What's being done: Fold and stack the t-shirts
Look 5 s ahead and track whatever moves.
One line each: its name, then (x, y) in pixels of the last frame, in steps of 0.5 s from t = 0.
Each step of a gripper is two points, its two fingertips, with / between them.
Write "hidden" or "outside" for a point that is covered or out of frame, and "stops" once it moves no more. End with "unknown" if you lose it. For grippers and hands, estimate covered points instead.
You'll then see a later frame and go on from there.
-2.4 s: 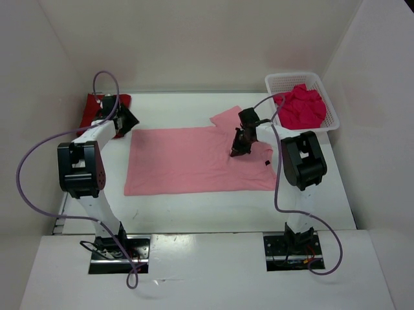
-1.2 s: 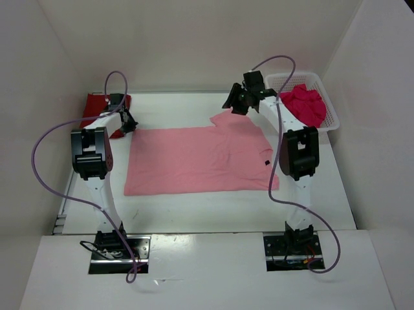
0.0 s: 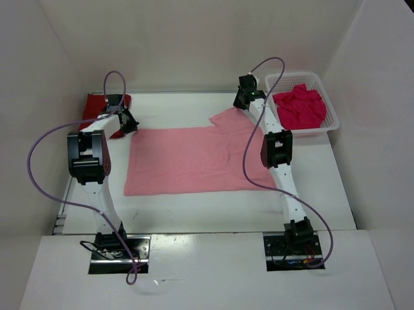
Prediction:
light pink t-shirt: (201, 158) (201, 158) (200, 163) (201, 170) stops
robot's left gripper: (136, 129)/(136, 129) (132, 126)/(132, 126) (127, 138)/(127, 138) (123, 153)/(123, 153) (118, 148)/(123, 144) (147, 158)/(152, 155) (148, 156)/(153, 153) (148, 155)/(154, 152) (149, 147)/(155, 144) (152, 149)/(158, 145) (143, 160)/(147, 155)
robot's right gripper: (236, 106)/(236, 106) (239, 107)/(239, 107) (257, 135)/(257, 135) (269, 158)/(269, 158) (264, 163)/(264, 163) (236, 157)/(242, 158) (237, 155)/(238, 155) (237, 163)/(237, 163) (229, 167)/(231, 167) (241, 181)/(241, 181) (240, 162)/(240, 162)

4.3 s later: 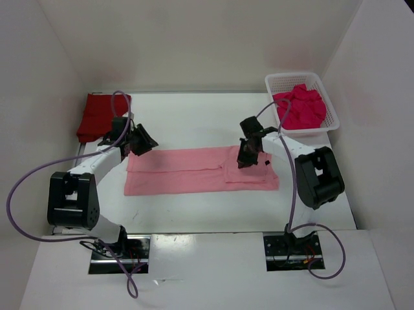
light pink t-shirt: (202, 170) (201, 171) (195, 165) (184, 148) (183, 148) (183, 147) (181, 145) (181, 144) (194, 146) (203, 148) (204, 149)
robot's left gripper: (152, 147)/(157, 144) (149, 158)/(154, 153) (139, 153)/(143, 149) (171, 166)/(173, 164) (170, 151)/(170, 151) (170, 155)/(170, 155) (169, 154)/(170, 153) (149, 150)/(151, 148) (151, 156)/(155, 154) (165, 191)/(181, 185) (165, 204)/(173, 200)
robot's right gripper: (239, 167)/(239, 167) (240, 176)/(243, 177) (234, 154)/(234, 154) (200, 113)/(208, 117) (216, 154)/(216, 154) (231, 137)/(231, 137) (223, 135)/(232, 139) (167, 188)/(176, 191) (182, 186)/(182, 186) (223, 202)/(233, 207) (223, 206)/(229, 211)

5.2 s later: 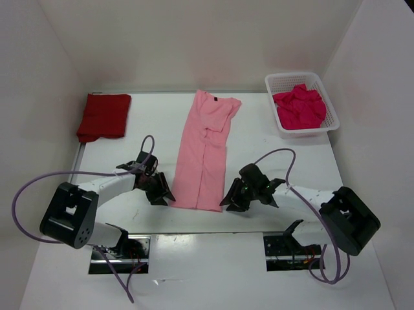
light pink t-shirt: (204, 149) (204, 151) (211, 152) (212, 145) (212, 140) (212, 141) (210, 143) (209, 147) (209, 148) (204, 160) (202, 153)
robot's left gripper: (167, 204)/(174, 200) (170, 204)/(170, 204) (172, 193)/(172, 193) (186, 152)/(186, 152) (184, 141)/(189, 138) (190, 156)/(193, 155) (186, 178)/(192, 174) (177, 180)/(184, 175) (182, 180)/(183, 180) (176, 190)/(176, 190) (177, 142)/(177, 142)
robot's right gripper: (220, 205)/(226, 209) (218, 212)/(218, 212) (228, 203)/(228, 203) (234, 161)/(234, 161) (234, 149)/(237, 151) (215, 148)/(215, 148) (217, 175)/(217, 175) (223, 175)/(231, 179) (228, 186)/(229, 187) (230, 195)/(230, 195) (231, 147)/(231, 147)

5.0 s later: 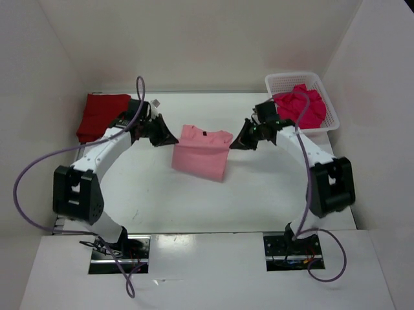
light pink t-shirt: (202, 152) (202, 149) (203, 146) (202, 149) (199, 155) (196, 154) (192, 154) (197, 147) (172, 117) (120, 99) (109, 118)
robot's left gripper: (177, 142)/(177, 142) (184, 124)/(184, 124) (179, 120)/(184, 117) (189, 164)/(193, 161) (187, 146)/(192, 143) (171, 143)/(176, 138) (156, 149)/(168, 139) (175, 161)/(180, 158) (180, 102)/(181, 102) (104, 122)/(109, 106) (114, 138)/(120, 121)
robot's right gripper: (231, 147)/(231, 147) (232, 129)/(232, 129) (234, 127)/(234, 127) (217, 164)/(217, 164) (217, 157)/(217, 157) (207, 139)/(207, 139) (205, 134)/(209, 136) (214, 126)/(219, 128) (230, 142)/(236, 145) (232, 143)/(237, 146) (238, 140)/(238, 140)

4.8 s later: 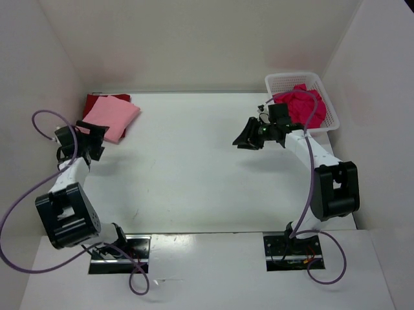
crimson t-shirt: (300, 108) (300, 108) (300, 108) (300, 108) (288, 95) (212, 63) (195, 136) (186, 176) (191, 165) (196, 154) (196, 154)
robot's left gripper: (104, 146)/(108, 128) (189, 158)/(202, 153) (193, 168)/(204, 165) (190, 165)/(201, 162) (181, 153)/(192, 147) (142, 138)/(149, 126) (135, 149)/(145, 137) (151, 182)/(161, 175) (172, 149)/(173, 148) (159, 142)/(169, 135) (138, 184)/(143, 175)
robot's right gripper: (234, 143)/(237, 146) (267, 91)/(274, 97) (293, 110)/(302, 119) (302, 111)/(302, 111) (290, 62)/(290, 62) (239, 32)/(239, 32) (238, 130)/(247, 139) (240, 172)/(247, 177) (236, 182)/(240, 184) (232, 177)/(237, 181) (230, 179)/(235, 183)

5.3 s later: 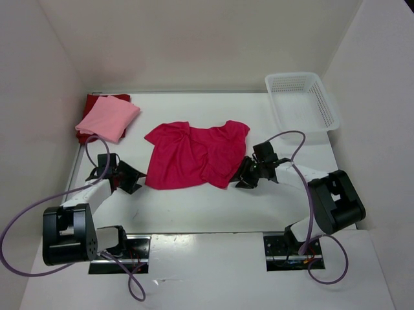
crimson t-shirt: (196, 154) (196, 154) (196, 152) (197, 136) (210, 115) (209, 99) (204, 69) (203, 118) (208, 144) (207, 142) (205, 138)
robot's left gripper: (141, 185)/(145, 175) (146, 181)/(148, 178) (148, 177)/(148, 177) (134, 107)/(134, 107) (97, 55)/(97, 55) (115, 67)/(115, 67) (104, 42)/(104, 42) (137, 147)/(137, 147) (133, 169)/(133, 169) (130, 153)/(130, 153) (135, 138)/(135, 138)
robot's right gripper: (230, 181)/(235, 185) (225, 182)/(232, 186) (221, 186)/(221, 186) (248, 110)/(248, 110) (322, 28)/(322, 28) (257, 35)/(257, 35) (283, 23)/(283, 23) (258, 174)/(258, 174) (260, 187)/(260, 187) (259, 173)/(259, 173) (255, 124)/(255, 124)

